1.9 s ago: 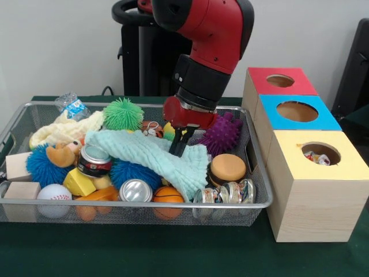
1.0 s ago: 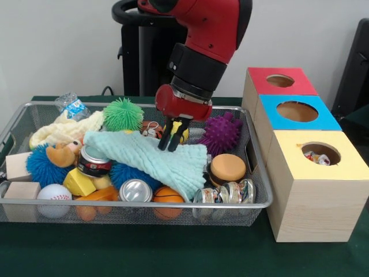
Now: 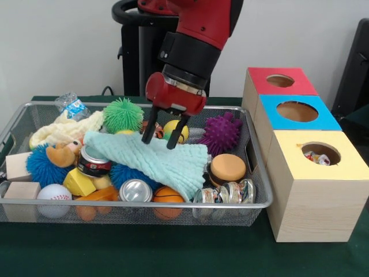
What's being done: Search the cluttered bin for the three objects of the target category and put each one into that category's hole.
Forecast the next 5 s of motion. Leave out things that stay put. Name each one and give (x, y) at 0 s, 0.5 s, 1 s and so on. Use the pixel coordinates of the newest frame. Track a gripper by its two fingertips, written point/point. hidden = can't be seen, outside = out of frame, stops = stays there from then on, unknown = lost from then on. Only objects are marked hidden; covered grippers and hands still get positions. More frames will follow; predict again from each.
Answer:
mint green cloth: (155, 159) (155, 159) (155, 159) (155, 159) (154, 163) (160, 158) (165, 152) (168, 148) (173, 147) (163, 119) (144, 73)
blue spiky puffer ball: (134, 175) (134, 175) (134, 175) (134, 175) (129, 177) (145, 177) (158, 173) (164, 171) (168, 169) (155, 131) (132, 71)
colorful polka-dot cloth: hidden hidden hidden hidden hidden hidden hidden (189, 174) (191, 174) (183, 169) (169, 161)
crushed can with silver end: (136, 194) (136, 194) (136, 194) (136, 194) (136, 194) (141, 193) stops
gripper: (165, 146)/(148, 143) (158, 133)/(138, 126) (143, 130)/(125, 121) (138, 146)/(119, 139) (122, 169)/(100, 166) (146, 172)/(124, 171) (176, 160)/(156, 161) (173, 159)/(173, 159) (187, 158)/(187, 158) (176, 125)/(176, 125) (136, 48)/(136, 48)

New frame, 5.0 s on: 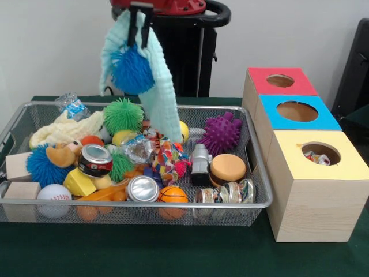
mint green cloth: (144, 73) (113, 81) (114, 94) (99, 95) (76, 95) (81, 119) (84, 128) stops
blue spiky puffer ball: (132, 71) (105, 74) (106, 90) (86, 92) (63, 97) (79, 127) (85, 138) stops
colorful polka-dot cloth: (169, 161) (182, 167) stops
crushed black and red can: (95, 161) (95, 161) (95, 161) (95, 161) (95, 161) (98, 176) (110, 194) (112, 198) stops
gripper: (136, 48)/(136, 48) (103, 48)/(103, 48) (112, 68)/(112, 68) (85, 67)/(85, 67) (52, 69)/(52, 69) (93, 86)/(70, 91) (98, 94)/(76, 99) (148, 97)/(128, 103) (222, 104)/(206, 110) (211, 116)/(195, 122) (181, 126)/(164, 130)

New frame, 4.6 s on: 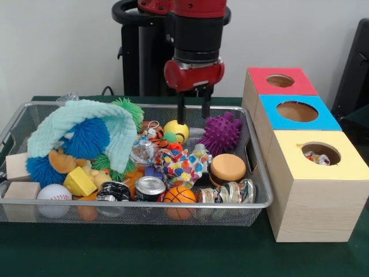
colorful polka-dot cloth: (184, 167) (184, 167) (184, 167) (182, 169) (178, 171) (178, 171) (179, 171) (172, 161) (167, 131) (189, 114) (231, 114)
gripper: (200, 118)/(184, 123) (180, 130)/(163, 134) (191, 148)/(175, 152) (186, 163)/(168, 167) (178, 173)/(160, 176) (180, 175)/(162, 178) (173, 177)/(173, 177) (172, 171)/(172, 171) (165, 131)/(165, 131) (174, 108)/(174, 108) (235, 114)/(235, 114)

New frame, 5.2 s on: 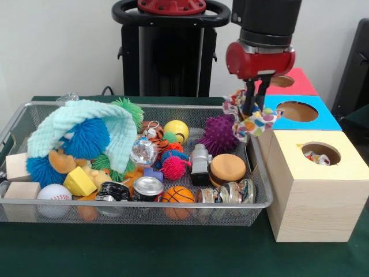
colorful polka-dot cloth: (250, 115) (251, 113) (277, 114) (288, 117) (285, 123) (279, 137) (300, 135) (307, 119) (297, 126) (295, 135) (315, 137)
gripper: (244, 115)/(244, 115) (251, 112)/(251, 112) (272, 113)/(272, 113) (299, 111)/(299, 111) (288, 121)/(288, 121) (279, 133)/(279, 133) (296, 137)/(296, 137) (309, 121)/(309, 121) (300, 123)/(300, 123) (294, 135)/(294, 135) (311, 137)/(311, 137)

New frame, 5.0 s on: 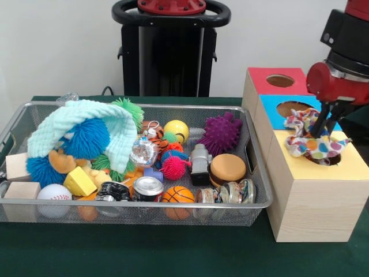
colorful polka-dot cloth: (315, 137) (333, 140) (326, 149) (325, 153) (323, 152) (317, 150) (316, 149) (316, 149) (320, 149) (323, 150) (324, 153)
gripper: (317, 136)/(317, 136) (336, 138)/(336, 138) (324, 156)/(324, 156) (320, 164)/(320, 164) (319, 163)/(319, 163) (301, 153)/(301, 153) (298, 152)/(298, 152) (300, 152)/(300, 152) (305, 151)/(305, 151) (311, 151)/(311, 151) (309, 158)/(309, 158)

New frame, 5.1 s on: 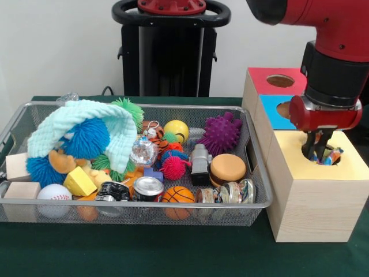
colorful polka-dot cloth: (324, 154) (322, 157) (320, 158) (320, 159) (320, 159) (320, 158) (318, 154) stops
gripper: (308, 162)/(308, 162) (303, 176)/(303, 176) (302, 181)/(302, 181) (306, 183)/(302, 183) (317, 183)/(301, 184) (317, 183)/(301, 184) (317, 175)/(302, 176) (325, 140)/(307, 140) (329, 120)/(306, 120) (326, 115)/(303, 115) (320, 117)/(296, 116)

